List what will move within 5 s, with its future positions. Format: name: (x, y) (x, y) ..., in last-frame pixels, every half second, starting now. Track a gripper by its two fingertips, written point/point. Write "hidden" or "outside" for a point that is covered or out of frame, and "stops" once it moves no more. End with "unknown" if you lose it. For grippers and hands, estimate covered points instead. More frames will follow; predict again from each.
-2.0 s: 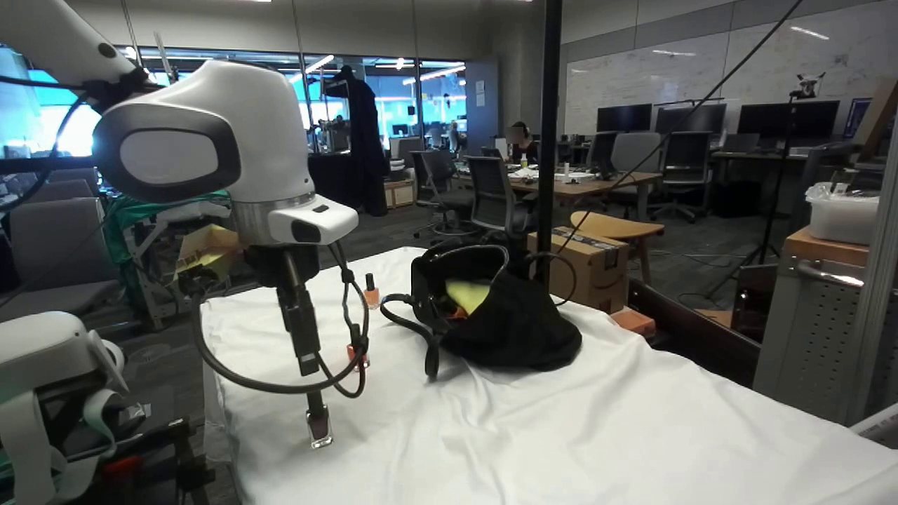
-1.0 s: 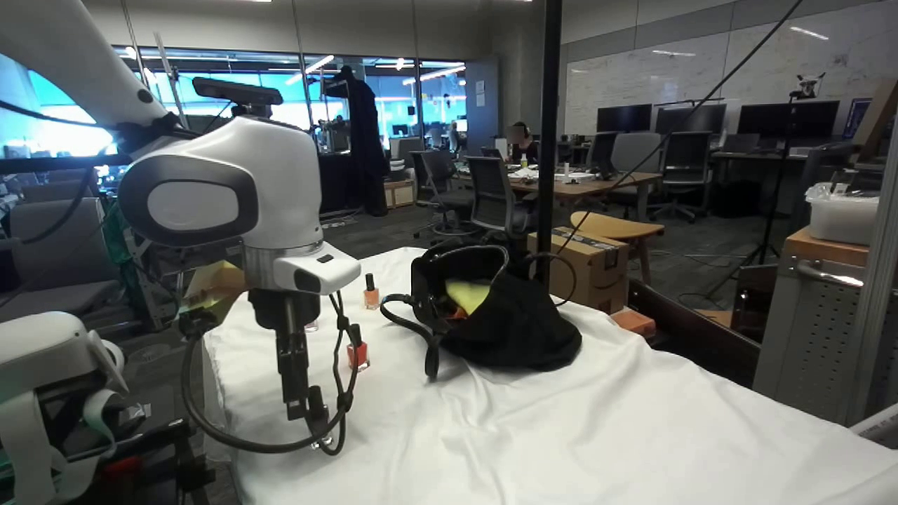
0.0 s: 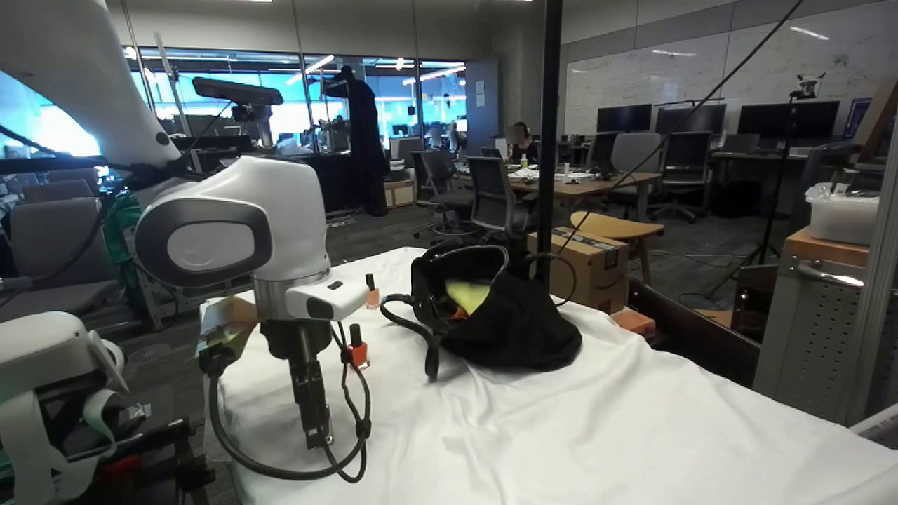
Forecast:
clear nail polish bottle: (317, 419) (317, 419) (317, 419) (318, 419) (324, 387) (359, 330) (413, 262) (445, 255) (467, 261) hidden hidden
gripper: (317, 443)/(307, 403) (322, 442)/(312, 402) (321, 442)/(314, 417) (321, 444)/(317, 427) (316, 430)/(311, 415) (362, 341)/(355, 333) (419, 277)/(408, 274) (453, 268)/(440, 266) (482, 274)/(469, 272) (499, 273)/(472, 268) (475, 263)/(442, 255)

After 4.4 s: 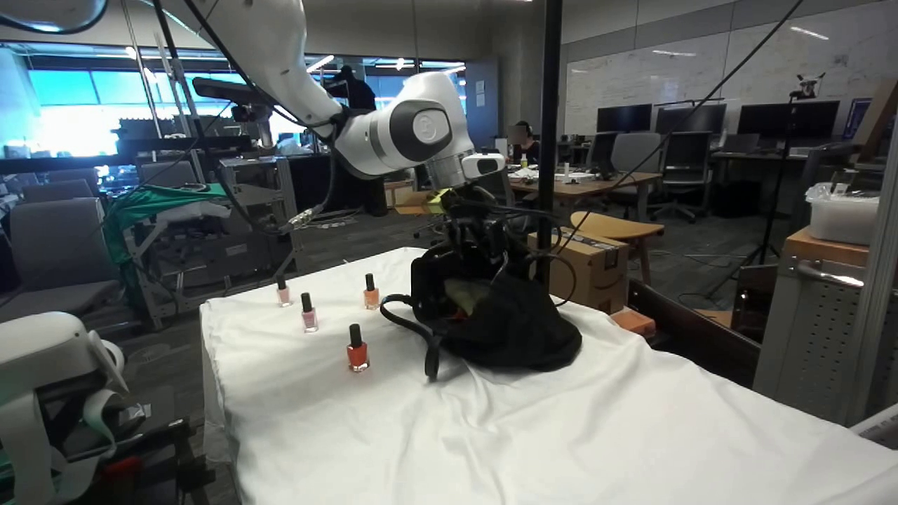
gripper: (497, 274)/(474, 271) (484, 264)/(451, 257) (438, 268)/(407, 258) (388, 301)/(360, 286) (359, 324)/(333, 307) (346, 326)/(320, 309) (352, 327)/(327, 310) (357, 325)/(333, 310) (363, 330)/(338, 317) (377, 346)/(350, 333) (390, 358)/(361, 344)

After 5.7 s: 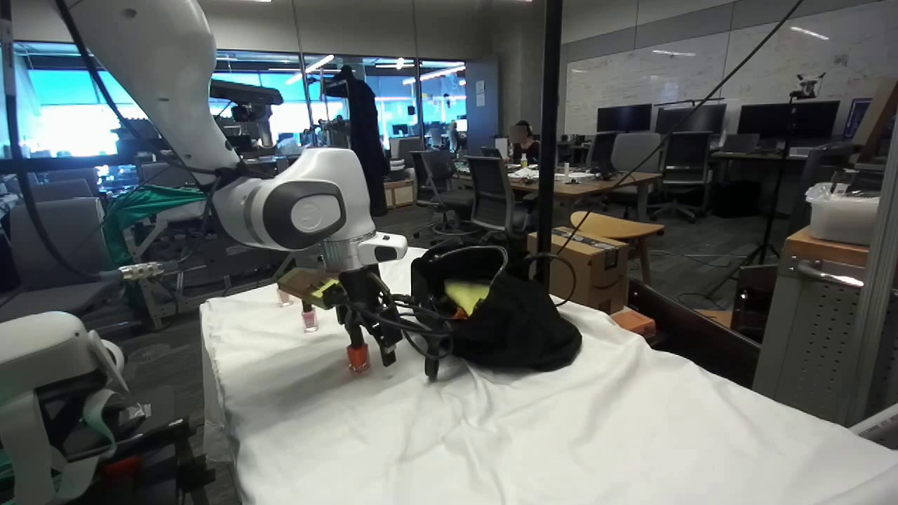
gripper: (390, 362)/(360, 348) (390, 361)/(359, 348) (387, 359)/(356, 346) (379, 348)/(348, 337) (376, 344)/(345, 334) (375, 348)/(346, 338) (373, 354)/(344, 343) (372, 362)/(343, 349) (378, 367)/(349, 352) (377, 363)/(345, 348) (376, 360)/(343, 346)

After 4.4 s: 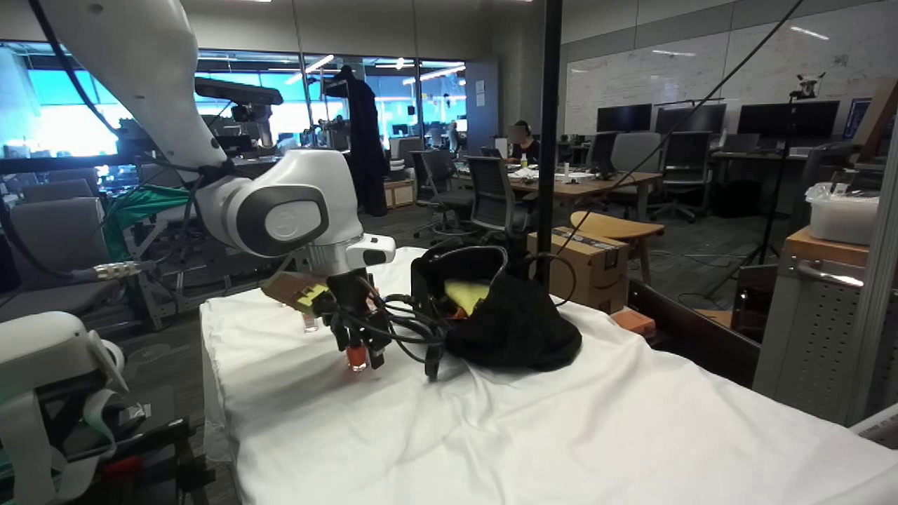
red-orange nail polish bottle: (356, 349) (357, 350) (357, 351) (367, 339) (394, 300) (420, 261) (439, 262) (453, 282) (463, 297) stops
gripper: (378, 364)/(346, 349) (376, 360)/(343, 346) (374, 364)/(347, 353) (372, 365)/(358, 359) (389, 332)/(375, 328) (429, 270)/(414, 269) (473, 264)/(458, 263) (501, 265)/(473, 262) (487, 269)/(455, 265) (437, 275)/(407, 267) (372, 298)/(347, 284)

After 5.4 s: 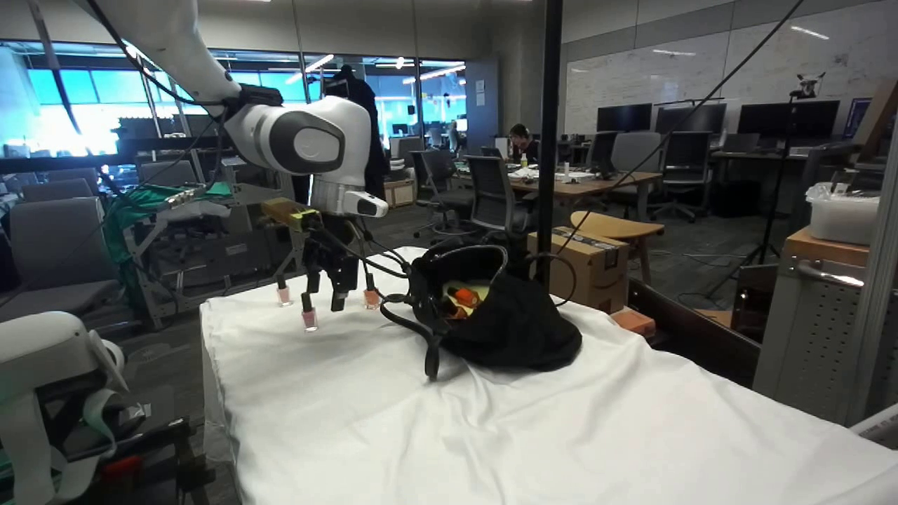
gripper: (339, 310)/(315, 294) (325, 304)/(300, 287) (330, 302)/(307, 283) (335, 313)/(314, 294) (325, 323)/(305, 305) (328, 327)/(308, 312) (333, 325)/(311, 312) (321, 329)/(299, 317) (325, 328)/(302, 317) (330, 327)/(307, 315) (329, 328)/(312, 319)

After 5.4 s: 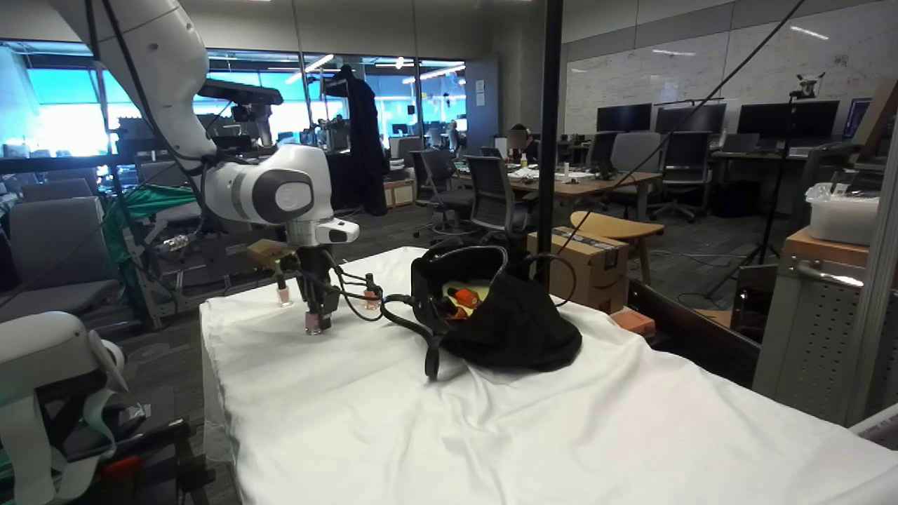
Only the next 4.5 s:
pink nail polish bottle: (313, 317) (340, 297) (368, 277) (405, 263) (448, 254) (467, 282) (467, 307) stops
gripper: (327, 327)/(318, 322) (321, 332)/(312, 327) (366, 300)/(357, 295) (432, 263)/(422, 259) (475, 258)/(464, 254) (494, 264)/(474, 257) (493, 265)/(468, 256) (447, 271)/(424, 261) (381, 274)/(361, 263) (352, 274)/(334, 263)

